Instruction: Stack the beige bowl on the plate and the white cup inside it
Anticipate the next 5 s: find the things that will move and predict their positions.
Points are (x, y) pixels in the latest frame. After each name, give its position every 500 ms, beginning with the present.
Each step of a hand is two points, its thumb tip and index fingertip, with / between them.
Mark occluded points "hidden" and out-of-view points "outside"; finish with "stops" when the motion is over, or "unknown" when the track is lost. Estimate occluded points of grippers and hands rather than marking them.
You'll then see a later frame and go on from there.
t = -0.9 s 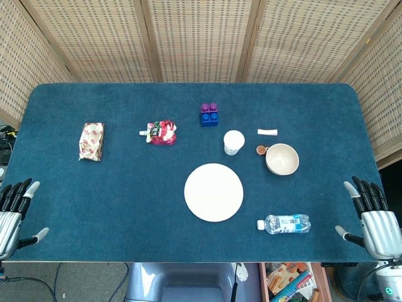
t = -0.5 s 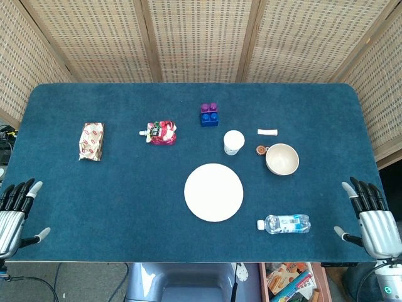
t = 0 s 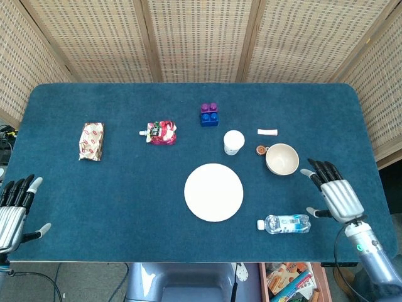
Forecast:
beige bowl: (282, 159) (282, 159) (282, 159) (279, 158) (270, 157) (230, 180) (210, 185) (214, 188) (217, 191) stops
left hand: (50, 224)/(41, 178) (49, 221)/(40, 175) (50, 219)/(40, 172) (50, 218)/(40, 172) (50, 219)/(40, 173) (47, 218)/(37, 172) (46, 218)/(35, 172) (46, 218)/(36, 172) (47, 218)/(36, 172) (48, 217)/(38, 171) (48, 215)/(38, 169)
right hand: (307, 208)/(301, 171) (288, 189)/(281, 159) (286, 181)/(281, 159) (281, 175)/(278, 161) (279, 173)/(275, 161) (240, 193)/(235, 183) (220, 198)/(214, 188) (222, 199)/(214, 189) (224, 197)/(210, 180) (245, 165)/(231, 141) (242, 157)/(233, 135)

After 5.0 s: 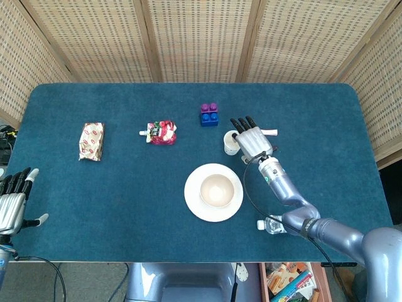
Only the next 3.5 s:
white cup: (234, 142) (234, 142) (230, 142) (225, 163) (218, 183) (218, 191) stops
right hand: (242, 157)/(233, 135) (237, 154)/(230, 138) (234, 152)/(228, 139) (230, 172)/(223, 161) (223, 192)/(215, 182) (222, 199)/(214, 189) (222, 200)/(212, 187) (244, 196)/(228, 177)

